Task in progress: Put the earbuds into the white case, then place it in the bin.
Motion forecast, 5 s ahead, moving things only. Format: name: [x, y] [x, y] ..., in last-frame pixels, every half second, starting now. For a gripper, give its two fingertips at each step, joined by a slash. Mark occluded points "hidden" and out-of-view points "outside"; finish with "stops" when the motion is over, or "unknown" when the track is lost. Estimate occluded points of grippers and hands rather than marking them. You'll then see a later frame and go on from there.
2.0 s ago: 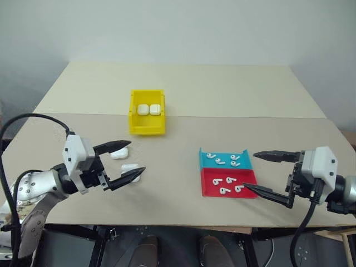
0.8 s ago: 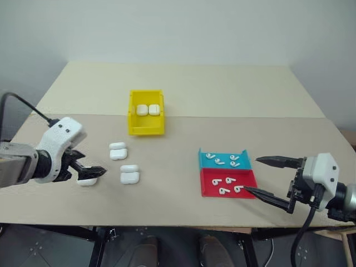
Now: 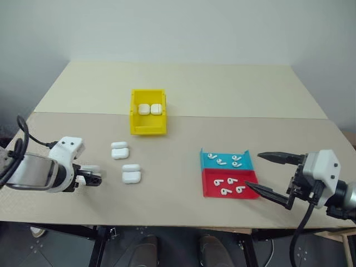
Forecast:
white earbud charging case: [87, 176] [89, 176] [87, 158] [83, 136] [120, 125] [162, 128] [199, 132] [209, 136] stops
left gripper: [79, 177]/[101, 181] [81, 177]/[102, 180] [79, 160]/[100, 163] [74, 139]/[97, 142] [112, 127]/[134, 134] [157, 126]/[174, 143] [196, 127]/[210, 152] [207, 130]/[221, 156] stops
right gripper: [257, 155]/[245, 182] [256, 155]/[243, 182] [256, 154]/[243, 181] [256, 153]/[243, 179] [249, 155]/[238, 180] [239, 162]/[234, 184] [235, 175]/[234, 190] [243, 182]/[244, 196] [240, 186]/[241, 194] stops

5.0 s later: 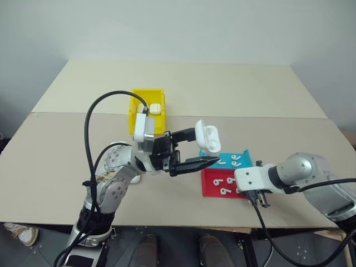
white earbud: [240, 190] [245, 135] [219, 121] [216, 124] [216, 126] [212, 133] [209, 127] [212, 126] [210, 126] stops
left gripper: [206, 132]/[220, 159] [206, 129]/[219, 155] [210, 133]/[221, 159] [209, 133]/[220, 159] [210, 134]/[221, 160] [208, 135]/[219, 161] [204, 129]/[216, 154] stops
right gripper: [239, 188]/[239, 194] [245, 132]/[240, 139] [217, 116]/[213, 125] [215, 118]/[210, 127] [215, 120]/[210, 130] [224, 110]/[210, 137] [251, 103]/[235, 129] [224, 133]/[224, 155] [221, 146]/[220, 158] [219, 151]/[219, 161] [218, 155]/[219, 165]

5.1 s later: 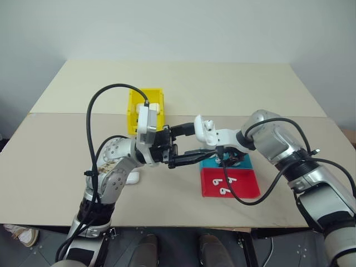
white earbud: [220, 162] [220, 162] [219, 161] [227, 144] [233, 126] [225, 126] [218, 127] [212, 128] [210, 128] [207, 129] [206, 131]
right gripper: [218, 156]/[219, 165] [218, 157]/[219, 165] [217, 158]/[218, 164] [226, 140]/[224, 145] [233, 122]/[229, 126] [227, 120]/[222, 124] [220, 121]/[214, 127] [214, 122]/[208, 129] [211, 122]/[206, 128] [209, 123]/[203, 130] [207, 123]/[201, 133]

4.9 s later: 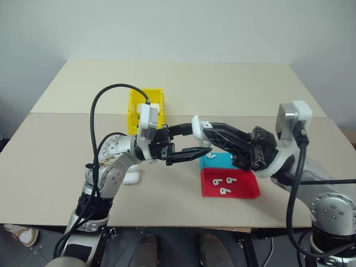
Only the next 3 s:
white earbud charging case: [202, 132] [201, 132] [206, 134] [211, 141] [192, 115] [162, 96] [157, 107]
white earbud: [206, 130] [205, 135] [211, 138] [216, 146] hidden hidden hidden
left gripper: [201, 127]/[212, 149] [199, 127]/[211, 148] [204, 129]/[216, 152] [208, 134]/[220, 157] [187, 111]/[201, 126] [154, 95]/[171, 99] [150, 105]/[164, 103]
right gripper: [208, 123]/[202, 130] [204, 126]/[200, 143] [211, 132]/[209, 141] [194, 133]/[192, 138] [215, 111]/[213, 115] [214, 111]/[212, 113] [206, 111]/[205, 113]

